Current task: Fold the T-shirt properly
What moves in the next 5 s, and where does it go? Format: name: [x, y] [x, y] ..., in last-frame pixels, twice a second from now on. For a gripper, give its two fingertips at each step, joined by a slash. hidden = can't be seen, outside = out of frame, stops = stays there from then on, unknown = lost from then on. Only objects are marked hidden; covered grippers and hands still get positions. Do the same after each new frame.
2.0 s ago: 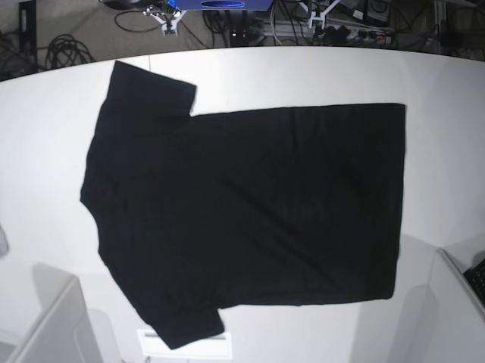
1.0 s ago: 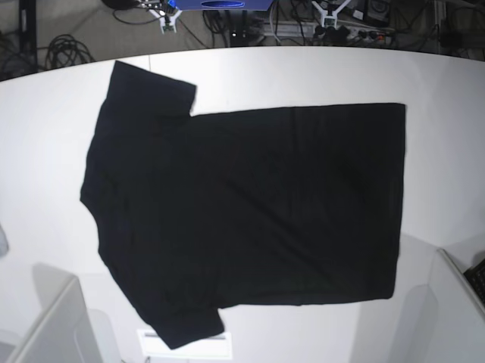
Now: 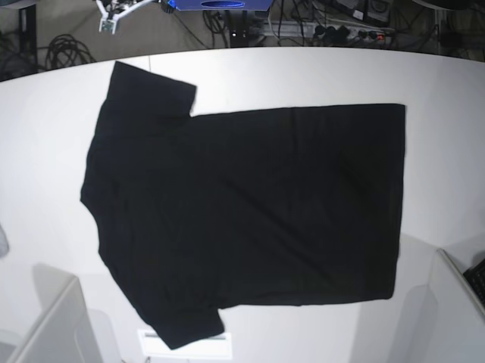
black T-shirt: [239, 205] [239, 205] [239, 205] [239, 205] [239, 205] [239, 205] [239, 205] [239, 205] [239, 205] [240, 200] [240, 188]
robot's left gripper: outside [400, 22]/[400, 22] [410, 48]/[410, 48] [421, 74]/[421, 74] [425, 87]/[399, 91] [454, 105]/[430, 113] [449, 111]/[428, 121] [411, 113]/[391, 122] [398, 122]/[390, 126] [392, 116]/[391, 117] [391, 101]/[390, 101]
robot's right gripper: [123, 15]/[122, 15] [96, 44]/[96, 44] [76, 90]/[76, 90] [94, 124]/[85, 117] [101, 119]/[94, 110] [116, 120]/[103, 107] [118, 110]/[115, 107] [118, 108]/[117, 108] [118, 108]/[117, 108] [117, 105]/[117, 104] [117, 88]/[117, 88]

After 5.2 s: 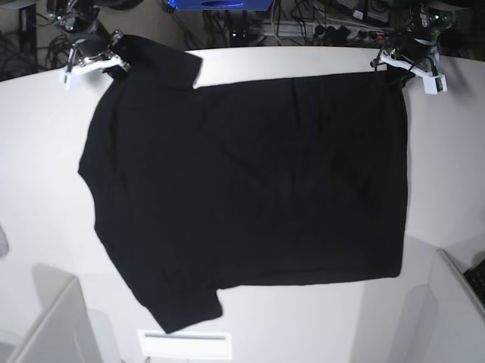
black T-shirt: [239, 181] [239, 173] [238, 177] [241, 188] [243, 198] [245, 207] [246, 211] [248, 214] stops
robot's left gripper: [390, 91]/[390, 91] [390, 91]/[389, 92] [392, 116]/[391, 116] [402, 136]/[401, 136] [405, 153]/[404, 153] [412, 162]/[411, 162] [418, 170]/[417, 170] [421, 179]/[421, 179] [422, 182]/[421, 183] [435, 203]/[417, 219] [457, 175]/[438, 192]
robot's right gripper: [118, 79]/[118, 78] [116, 81]/[116, 81] [113, 112]/[112, 111] [118, 143]/[117, 143] [122, 172]/[122, 171] [122, 193]/[122, 193] [125, 214]/[125, 213] [130, 210]/[129, 210] [128, 215]/[128, 214] [126, 211]/[120, 201] [89, 172]/[84, 161]

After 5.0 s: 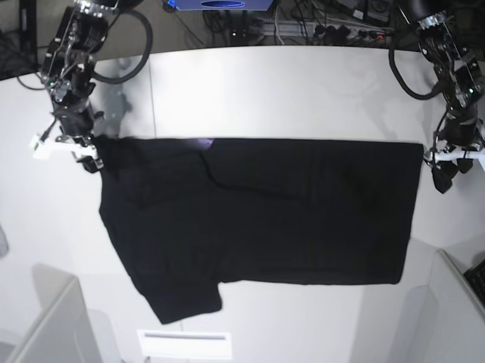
black T-shirt: [249, 214] [249, 214] [249, 214] [249, 214] [249, 214] [249, 209] [249, 185] [249, 157] [248, 145] stops
robot's left gripper: [457, 175]/[438, 192] [441, 144]/[425, 161] [432, 149]/[419, 167] [423, 156]/[409, 173] [423, 162]/[409, 180] [413, 161]/[412, 162] [416, 128]/[415, 129] [416, 97]/[415, 98] [416, 87]/[415, 87] [424, 81]/[411, 90] [460, 98]/[437, 114]
robot's right gripper: [89, 172]/[84, 161] [102, 148]/[98, 137] [109, 148]/[105, 137] [111, 157]/[106, 141] [103, 157]/[99, 145] [100, 148]/[100, 147] [95, 123]/[94, 121] [90, 96]/[90, 94] [91, 78]/[91, 77] [90, 82]/[83, 68] [54, 98]/[47, 83]

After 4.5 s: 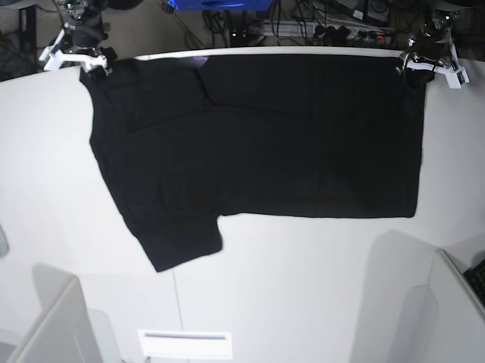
robot's left gripper: [424, 81]/[411, 90] [460, 98]/[437, 114] outside/[464, 177] outside/[479, 200] outside/[467, 196] outside/[466, 197] [473, 181]/[449, 196] [441, 203]/[417, 218] [420, 216]/[394, 227] [406, 215]/[402, 217] [396, 214]/[395, 214]
robot's right gripper: [90, 82]/[83, 68] [54, 98]/[47, 83] [57, 167]/[51, 152] [86, 229]/[77, 216] [133, 256]/[112, 243] [154, 242]/[131, 236] [145, 235]/[143, 235] stops

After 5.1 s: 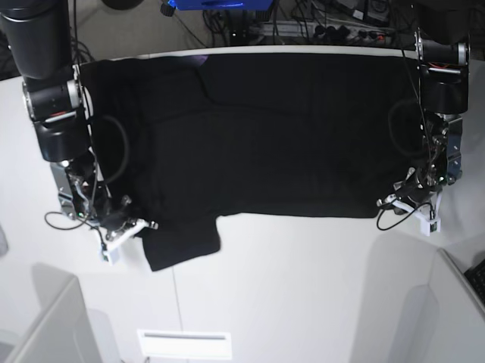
black T-shirt: [247, 142] [245, 140] [242, 138] [242, 136] [242, 134] [241, 128] [244, 121] [244, 116] [245, 111] [246, 107] [248, 106]
robot's left gripper: [395, 214]/[393, 214] [399, 215]/[398, 216] [404, 206]/[403, 206] [404, 204]/[403, 204] [412, 189]/[411, 189] [409, 192]/[408, 192] [416, 182]/[415, 182] [411, 173]/[410, 173] [409, 160]/[408, 160] [409, 158]/[407, 158] [403, 131]/[401, 131]
robot's right gripper: [142, 237]/[142, 237] [135, 241]/[134, 241] [124, 232]/[123, 232] [127, 225]/[126, 225] [116, 220]/[116, 219] [112, 207]/[111, 207] [107, 194]/[106, 194] [110, 173]/[110, 173] [101, 158]/[101, 158] [95, 140]/[95, 139] [103, 127]/[103, 126]

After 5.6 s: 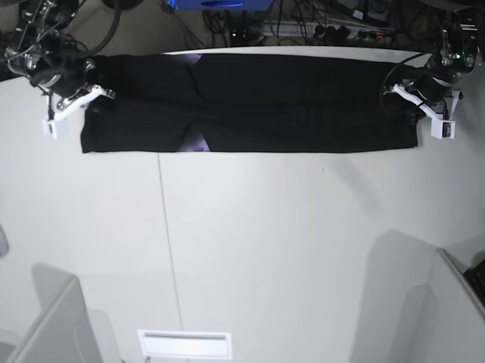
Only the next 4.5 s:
black T-shirt: [249, 104] [249, 104] [250, 104] [252, 126] [255, 156] stops
robot's left gripper: [402, 123]/[400, 123] [443, 132]/[415, 134] [399, 129]/[399, 129] [393, 140]/[393, 140] [397, 170]/[397, 170] [437, 185]/[437, 185] [458, 144]/[444, 146] [457, 144]/[425, 150] [426, 155]/[394, 159] [413, 159]/[394, 162]
robot's right gripper: [107, 115]/[106, 115] [102, 116]/[91, 111] [116, 128]/[116, 128] [118, 143]/[118, 143] [120, 178]/[120, 178] [111, 200]/[110, 200] [134, 164]/[134, 164] [158, 153]/[158, 153] [157, 147]/[157, 148] [157, 148]/[156, 148]

